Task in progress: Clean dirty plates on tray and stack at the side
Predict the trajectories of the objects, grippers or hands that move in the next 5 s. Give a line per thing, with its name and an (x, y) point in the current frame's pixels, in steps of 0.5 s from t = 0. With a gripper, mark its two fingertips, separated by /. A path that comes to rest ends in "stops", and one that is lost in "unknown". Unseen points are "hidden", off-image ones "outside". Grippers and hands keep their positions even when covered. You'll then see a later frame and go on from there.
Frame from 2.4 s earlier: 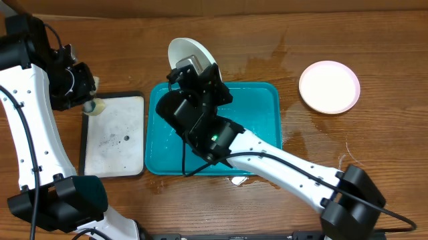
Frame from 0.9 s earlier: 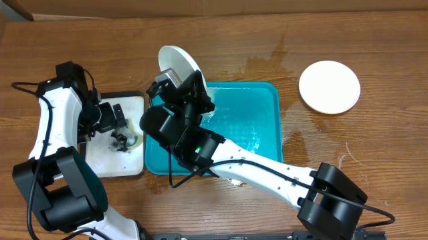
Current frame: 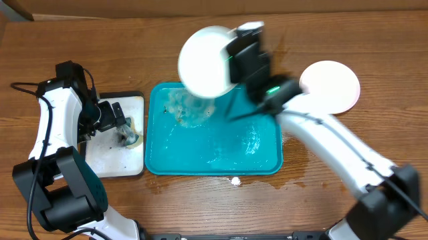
white plate: (209, 62) (334, 47) (330, 81) (330, 83) stops
robot's right gripper: (247, 55)/(247, 55) (368, 61)/(368, 61) (361, 81)/(369, 87) (337, 77)/(364, 96) (331, 73)/(356, 91) (331, 73)/(356, 91) (331, 60)/(360, 77) (353, 70)/(402, 65) (334, 122)/(373, 118) (318, 130)/(352, 126) (310, 135)/(342, 134)

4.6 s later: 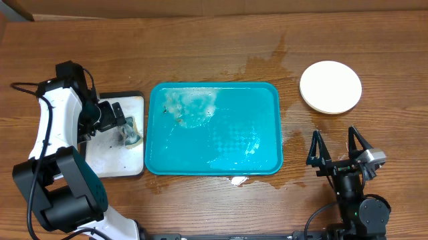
robot's left gripper: (92, 138)/(123, 124) (92, 138)/(123, 124) (92, 138)/(123, 124) (74, 122)/(110, 108) (78, 136)/(124, 127) (103, 149)/(142, 145) (96, 130)/(139, 131) (114, 137)/(150, 135) (116, 142)/(151, 140) stops
robot's right gripper: (316, 131)/(350, 127) (310, 135)/(342, 134) stops

